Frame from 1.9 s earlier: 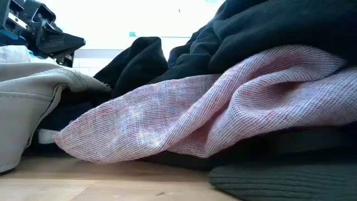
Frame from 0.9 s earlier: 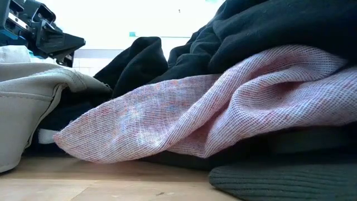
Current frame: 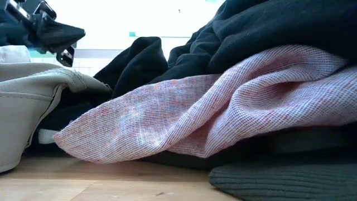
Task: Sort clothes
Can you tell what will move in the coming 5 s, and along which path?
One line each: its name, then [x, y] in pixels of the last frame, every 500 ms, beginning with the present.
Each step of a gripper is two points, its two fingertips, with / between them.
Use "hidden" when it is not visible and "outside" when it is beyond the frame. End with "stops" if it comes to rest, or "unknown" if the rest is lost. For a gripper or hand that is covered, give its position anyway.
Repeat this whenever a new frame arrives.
navy garment with white drawstring: [81, 117] [81, 117] [81, 117] [81, 117] [76, 115] [119, 79] [120, 45] [113, 48] [109, 59] [106, 66] [104, 65]
robot's left gripper: [85, 31]/[85, 30] [100, 9]/[100, 9] [141, 40]/[141, 39] [148, 100]/[149, 97] [128, 139]/[128, 140] [147, 4]/[147, 4] outside outside [146, 64]/[144, 62] [121, 17]/[117, 9] [87, 56]/[79, 53]

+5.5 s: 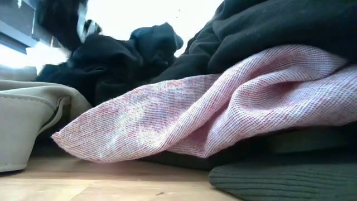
navy garment with white drawstring: [103, 64] [131, 45] [119, 47] [98, 87] stops
robot's left gripper: [96, 61]/[95, 61] outside outside [121, 19]/[121, 19] [108, 63]/[108, 63] [98, 78]/[101, 80] [105, 32]/[110, 30] [119, 4]/outside outside outside outside

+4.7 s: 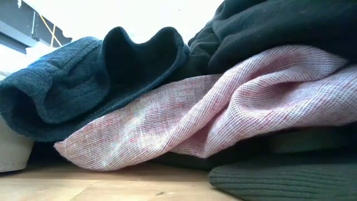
navy garment with white drawstring: [98, 87] [98, 87] [98, 87] [98, 87] [98, 87] [98, 87] [98, 87] [98, 87] [99, 87] [148, 70] [134, 81]
black garment: [248, 47] [248, 47] [248, 47] [248, 47] [248, 47] [248, 47] [248, 47] [248, 47] [251, 40] [215, 34] [188, 31]
pink woven garment: [220, 106] [220, 106] [220, 106] [220, 106] [220, 106] [220, 106] [220, 106] [220, 106] [222, 104] [245, 81] [244, 84]
robot's left gripper: outside outside outside outside [160, 0]/outside [166, 9]/[166, 4] [192, 20]/[189, 12] [204, 26]/[198, 16] [207, 91]/[199, 91] outside outside

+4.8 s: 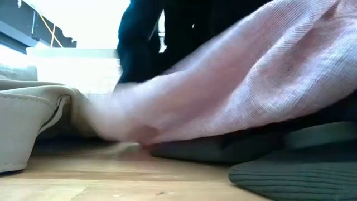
navy garment with white drawstring: [142, 73] [121, 94] [120, 97] stops
black garment: [204, 31] [164, 31] [122, 16] [121, 20] [118, 29] [117, 49] [118, 66] [118, 68] stops
robot's left gripper: outside outside outside outside outside [123, 28]/[123, 29] [107, 78]/[107, 78] [98, 99]/[98, 100] [101, 54]/[105, 56] [108, 41]/[112, 39] [145, 33]/[146, 28]

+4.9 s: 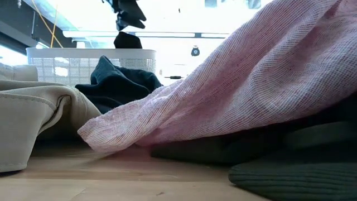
navy garment with white drawstring: [120, 97] [120, 97] [120, 97] [120, 97] [120, 97] [120, 97] [120, 99] [118, 106] [114, 111] hidden [108, 22]
black garment: [118, 68] [115, 78] [116, 89] [117, 94] [117, 94] [117, 94] [117, 94] hidden hidden [117, 94] [117, 94]
robot's left gripper: [144, 28]/[145, 22] [129, 63]/[130, 61] [123, 84]/[125, 83] [128, 74]/[131, 72] [136, 1]/outside outside [147, 66]/[145, 67] [133, 121]/[130, 127] [155, 96]/[155, 96] outside [105, 17]/[106, 17]

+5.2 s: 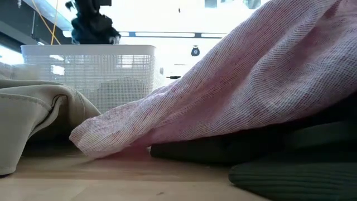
navy garment with white drawstring: [96, 36] [98, 60] [100, 71] hidden hidden hidden hidden hidden hidden hidden hidden
robot's left gripper: [99, 36]/[100, 37] [90, 53]/[97, 58] [103, 70]/[110, 71] [105, 88]/[108, 88] [133, 17]/[134, 17] outside [153, 19]/[153, 20] [100, 59]/[97, 58] [19, 64]/[9, 60] [23, 72]/[4, 60] outside

